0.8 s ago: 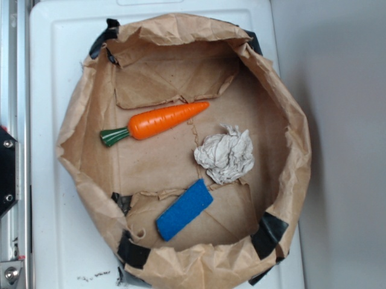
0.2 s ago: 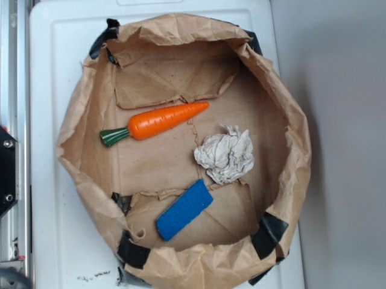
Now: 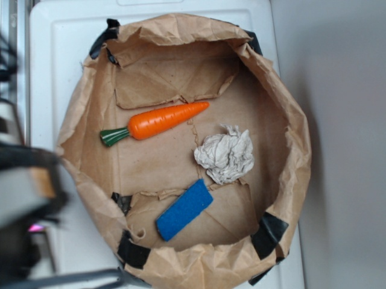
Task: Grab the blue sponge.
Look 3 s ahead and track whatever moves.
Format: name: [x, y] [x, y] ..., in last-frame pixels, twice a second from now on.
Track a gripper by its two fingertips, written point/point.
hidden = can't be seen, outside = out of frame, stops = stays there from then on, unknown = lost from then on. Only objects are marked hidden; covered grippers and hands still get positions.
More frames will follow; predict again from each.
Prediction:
black robot gripper: outside outside [212, 229]/[201, 145] [207, 204]/[192, 125] [230, 190]/[217, 125] [216, 207]/[212, 146] [202, 225]/[206, 167]

